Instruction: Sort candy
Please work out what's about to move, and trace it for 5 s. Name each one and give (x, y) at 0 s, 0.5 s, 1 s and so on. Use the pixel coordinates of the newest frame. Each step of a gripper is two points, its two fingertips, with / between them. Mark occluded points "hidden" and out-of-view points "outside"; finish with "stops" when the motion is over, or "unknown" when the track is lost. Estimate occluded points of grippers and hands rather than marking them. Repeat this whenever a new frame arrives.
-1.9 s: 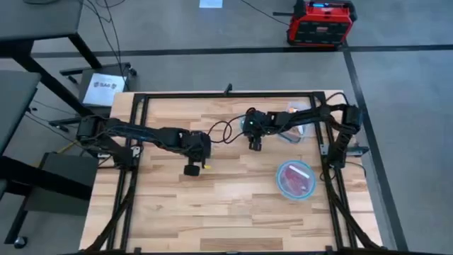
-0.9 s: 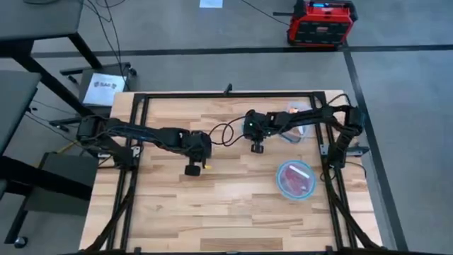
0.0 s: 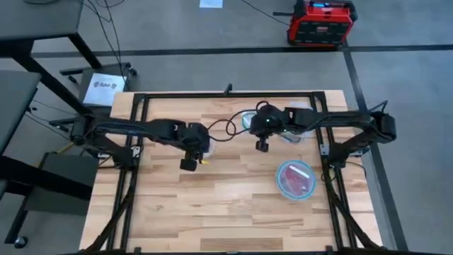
small round blue-rimmed lid: (253, 122) (252, 122) (251, 123) (250, 123) (249, 123) (246, 129) (240, 139) (234, 148) (234, 149) (232, 150) (225, 147)
left gripper: (203, 152)/(204, 144) (203, 151)/(203, 143) (202, 150)/(202, 142) (202, 149)/(202, 141) (202, 148)/(202, 141) (205, 145)/(205, 138) (209, 142)/(210, 134) (214, 139)/(215, 130) (219, 144)/(223, 136) (222, 149)/(228, 141) (217, 148)/(220, 143)
right gripper: (251, 132)/(251, 130) (250, 133)/(250, 131) (249, 133)/(249, 131) (248, 134)/(248, 132) (247, 134)/(247, 132) (246, 139)/(246, 137) (243, 148)/(244, 146) (241, 157)/(241, 154) (241, 158)/(242, 155) (243, 156)/(244, 153) (250, 145)/(249, 139)

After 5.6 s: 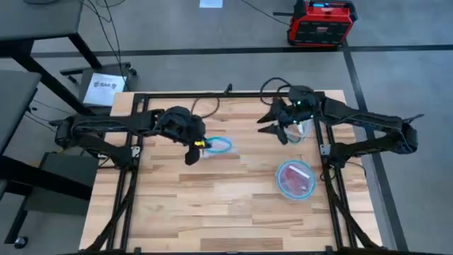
small round blue-rimmed lid: (218, 145) (205, 145) (202, 145) (201, 143) (200, 142) (199, 141) (200, 140) (200, 140) (200, 140) (205, 138) (199, 142)
left gripper: (212, 147)/(211, 145) (199, 147)/(199, 145) (197, 146)/(197, 144) (196, 144)/(196, 142) (195, 143)/(195, 141) (195, 140)/(195, 138) (195, 131)/(197, 127) (193, 122)/(193, 117) (195, 131)/(194, 123) (208, 137)/(207, 130) (213, 138)/(211, 131)
right gripper: (257, 131)/(256, 123) (255, 138)/(254, 130) (254, 141)/(253, 133) (254, 144)/(253, 136) (253, 147)/(253, 139) (252, 149)/(252, 141) (252, 149)/(252, 141) (251, 148)/(250, 140) (239, 151)/(238, 143) (231, 155)/(231, 147) (231, 156)/(230, 148)

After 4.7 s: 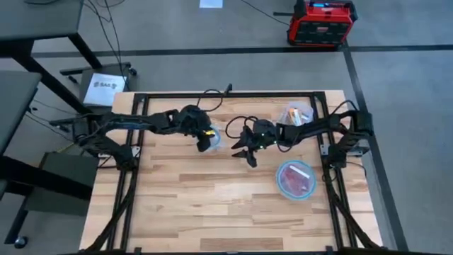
small round blue-rimmed lid: (208, 137) (192, 146) (188, 147) (188, 147) (191, 152) (195, 155) (196, 155) (195, 161) (197, 164) (197, 163) (195, 160)
small clear plastic container: (208, 139) (194, 147) (189, 149) (190, 149) (192, 153) (195, 157) (197, 157) (196, 161) (198, 164) (198, 163) (196, 162)
left gripper: (214, 135)/(213, 129) (212, 140)/(210, 132) (201, 144)/(199, 137) (196, 148)/(193, 140) (197, 155)/(195, 147) (200, 159)/(200, 150) (201, 159)/(201, 150) (202, 161)/(201, 153) (205, 161)/(205, 154) (198, 158)/(197, 151) (187, 155)/(186, 147)
right gripper: (231, 156)/(231, 148) (231, 156)/(230, 148) (230, 158)/(229, 150) (227, 153)/(225, 146) (214, 148)/(213, 141) (210, 145)/(210, 138) (210, 149)/(211, 143) (204, 151)/(207, 145) (205, 152)/(208, 147) (204, 157)/(206, 152) (201, 162)/(203, 157)

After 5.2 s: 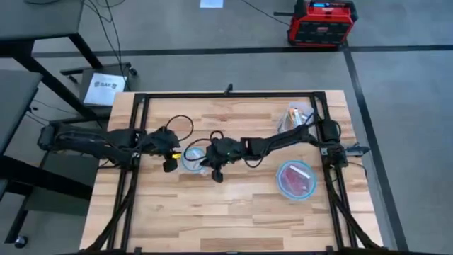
small round blue-rimmed lid: (194, 159) (206, 155) (210, 152) (207, 152) (212, 145) (213, 143) (213, 144) (213, 143) (212, 142) (214, 143) (216, 143)
small clear plastic container: (195, 161) (206, 157) (211, 154) (208, 153) (213, 147) (214, 146) (214, 146) (214, 146) stops
left gripper: (183, 153)/(182, 146) (193, 164)/(192, 157) (195, 163)/(194, 157) (195, 163)/(193, 157) (195, 163)/(194, 157) (195, 160)/(194, 154) (197, 157)/(196, 150) (204, 154)/(203, 147) (205, 150)/(203, 142) (203, 150)/(202, 143) (201, 150)/(199, 143)
right gripper: (200, 164)/(202, 159) (208, 152)/(211, 147) (203, 154)/(205, 151) (198, 158)/(200, 155) (200, 149)/(201, 147) (201, 148)/(202, 146) (201, 149)/(202, 146) (201, 148)/(202, 145) stops

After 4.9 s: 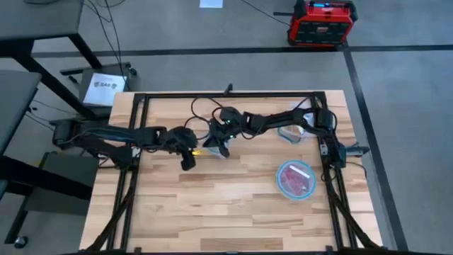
small round blue-rimmed lid: (216, 143) (217, 142) (217, 142) (217, 141) (217, 141) (218, 142) (213, 142) (207, 142) (207, 144) (206, 145) (208, 147)
right gripper: (202, 147)/(203, 145) (207, 144)/(208, 142) (213, 146)/(215, 143) (214, 152)/(216, 150) (220, 161)/(221, 159) (221, 166)/(222, 165) (225, 160)/(226, 158) (229, 153)/(230, 151) (225, 136)/(226, 134) (225, 142)/(226, 140) (226, 145)/(227, 143)

